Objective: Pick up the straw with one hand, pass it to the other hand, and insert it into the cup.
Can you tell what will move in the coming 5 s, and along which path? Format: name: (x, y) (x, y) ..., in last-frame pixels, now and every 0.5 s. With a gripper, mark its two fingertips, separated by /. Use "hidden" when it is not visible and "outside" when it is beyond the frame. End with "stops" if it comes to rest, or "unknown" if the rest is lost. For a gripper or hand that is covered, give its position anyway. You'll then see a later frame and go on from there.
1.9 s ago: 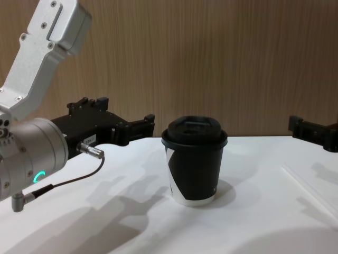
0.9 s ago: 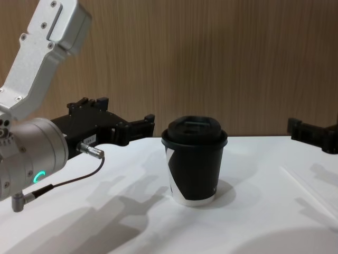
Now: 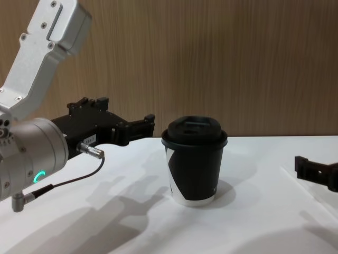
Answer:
white straw: (314, 194) (314, 194) (314, 194) (314, 194) (314, 194) (314, 194) (314, 194) (314, 194) (308, 193) (308, 174) (302, 111)
right gripper: (298, 167)/(337, 155) (312, 179)/(337, 167) (315, 188)/(337, 177) (318, 197)/(337, 185) (319, 204)/(337, 192) (319, 207)/(337, 196) (321, 207)/(337, 198) (321, 207)/(336, 203) (317, 203)/(327, 201) (318, 181)/(324, 180) (310, 117)/(316, 116)

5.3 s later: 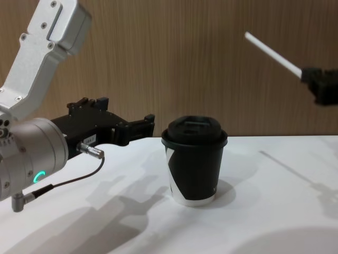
white straw: (297, 70) (272, 27) (244, 10) (215, 0) (205, 0) (194, 0) (188, 0) stops
left gripper: (151, 125)/(105, 105) (151, 125)/(105, 105) (151, 125)/(105, 105) (151, 125)/(105, 105) (151, 124)/(104, 104) (150, 122)/(104, 102) (146, 98)/(99, 83) (139, 39)/(92, 34) (136, 0)/(91, 3) outside outside
right gripper: (304, 77)/(309, 75) (274, 29)/(280, 26) outside outside outside outside outside outside outside outside outside

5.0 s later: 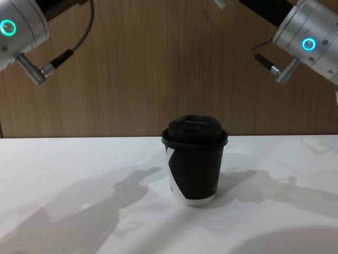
white straw: (187, 0) (187, 0) (187, 0) (187, 0) (187, 0) (187, 0) (187, 0) (186, 0) (184, 0) (179, 0) (173, 0)

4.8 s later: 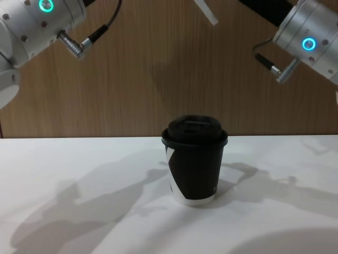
white straw: (176, 0) (168, 0) (166, 0) (165, 11) (164, 24) (170, 35) (175, 47) (179, 57) (181, 64) (181, 76) (182, 97)
left gripper: outside outside outside outside (164, 0)/(157, 0) (175, 0)/(168, 0) (182, 10)/(176, 10) (186, 20)/(180, 20) (189, 30)/(183, 29) (195, 39)/(180, 39) (204, 47)/(167, 47)

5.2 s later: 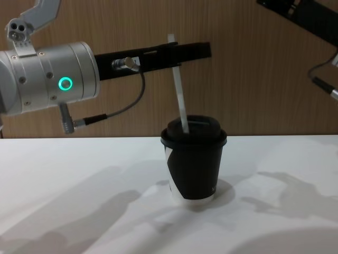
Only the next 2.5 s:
left gripper: (208, 50)/(163, 50) (206, 57)/(159, 58) (203, 64)/(156, 67) (201, 71)/(152, 76) (193, 67)/(143, 73) (186, 63)/(134, 71)

